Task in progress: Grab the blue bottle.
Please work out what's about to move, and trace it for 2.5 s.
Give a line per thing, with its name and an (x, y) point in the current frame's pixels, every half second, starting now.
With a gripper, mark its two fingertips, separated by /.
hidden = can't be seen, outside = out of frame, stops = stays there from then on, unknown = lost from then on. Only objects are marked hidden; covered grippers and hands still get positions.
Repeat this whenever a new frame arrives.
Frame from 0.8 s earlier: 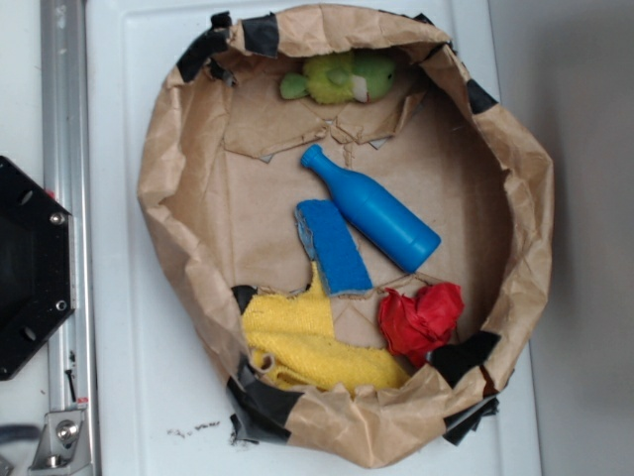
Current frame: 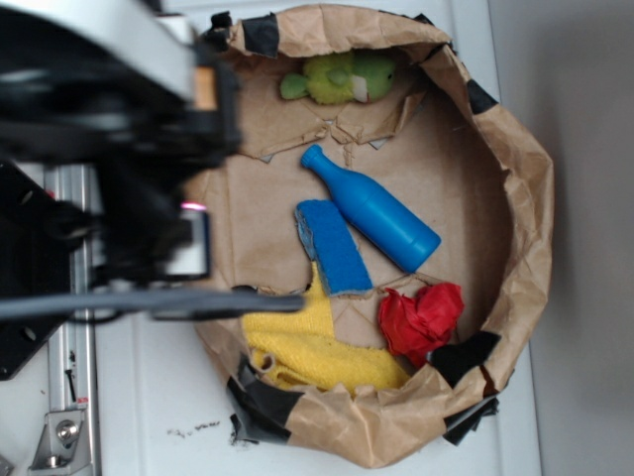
blue plastic bottle: (375, 211) (375, 211) (378, 213) (353, 181) (307, 125) (322, 106)
black robot gripper: (198, 248)/(210, 114) (327, 241)/(359, 143) (369, 247)/(397, 178) (368, 219)/(386, 153) (347, 167)/(355, 87) (373, 146)/(368, 62)

